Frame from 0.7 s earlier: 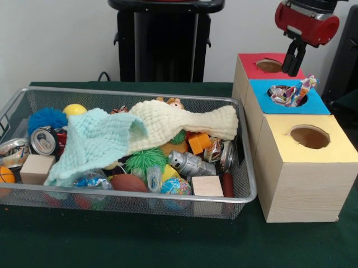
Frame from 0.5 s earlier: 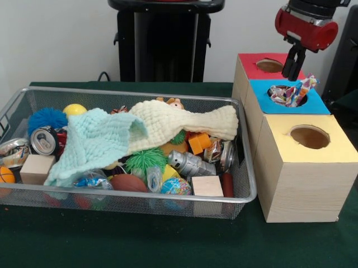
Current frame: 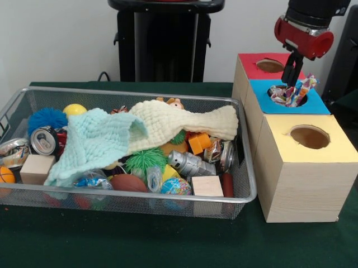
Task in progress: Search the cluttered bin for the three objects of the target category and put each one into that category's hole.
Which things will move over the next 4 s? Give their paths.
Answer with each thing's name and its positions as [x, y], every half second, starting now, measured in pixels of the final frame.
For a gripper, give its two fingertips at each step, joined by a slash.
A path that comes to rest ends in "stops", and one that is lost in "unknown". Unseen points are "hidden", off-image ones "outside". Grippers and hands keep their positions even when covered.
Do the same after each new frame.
crumpled colorful wrapper: [292, 93] [291, 94] [291, 98] hidden [286, 108] stops
gripper: [283, 81]/[283, 81] [280, 87]/[280, 87] [275, 98]/[275, 98] [275, 117]/[275, 117] [283, 126]/[283, 126] [299, 86]/[299, 86] [294, 64]/[294, 64] [249, 52]/[249, 52] [195, 45]/[195, 45]

